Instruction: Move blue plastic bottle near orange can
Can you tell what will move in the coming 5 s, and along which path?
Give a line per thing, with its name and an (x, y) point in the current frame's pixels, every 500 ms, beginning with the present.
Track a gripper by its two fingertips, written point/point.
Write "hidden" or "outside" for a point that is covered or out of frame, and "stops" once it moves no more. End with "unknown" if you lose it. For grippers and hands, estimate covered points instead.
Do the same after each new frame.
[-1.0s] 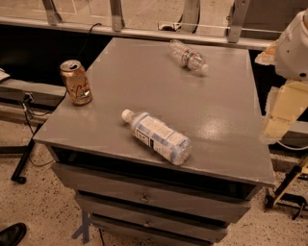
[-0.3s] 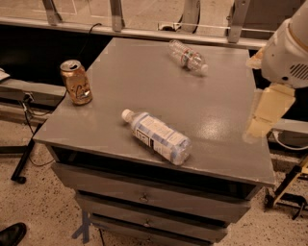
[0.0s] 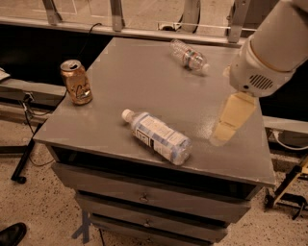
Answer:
blue-labelled plastic bottle: (158, 137) (158, 137) (159, 137) (158, 137) (158, 136) (155, 119) (148, 96) (133, 91) (123, 93) (118, 94) (114, 94)
robot gripper: (216, 142)/(225, 73) (180, 143)/(197, 83) (155, 147)/(176, 92) (144, 152)/(168, 102) (143, 146)/(159, 122) (142, 128)/(156, 106) (136, 104)/(150, 84) (121, 99)/(135, 80) (111, 101)/(125, 82) (106, 101)/(120, 83) (102, 101)/(116, 83)

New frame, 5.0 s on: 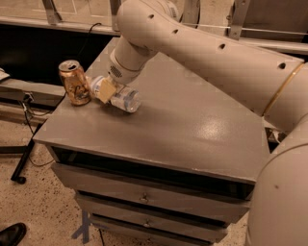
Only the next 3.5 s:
blue-labelled plastic bottle: (114, 94) (113, 94) (115, 93) (116, 92) stops
orange can: (75, 83) (70, 86) stops
robot gripper: (102, 101)/(116, 83) (96, 111)/(118, 75) (97, 112)/(120, 73) (97, 109)/(120, 69) (98, 102)/(119, 61) (102, 94)/(123, 53) (122, 85)/(143, 41) (136, 78)/(158, 33)

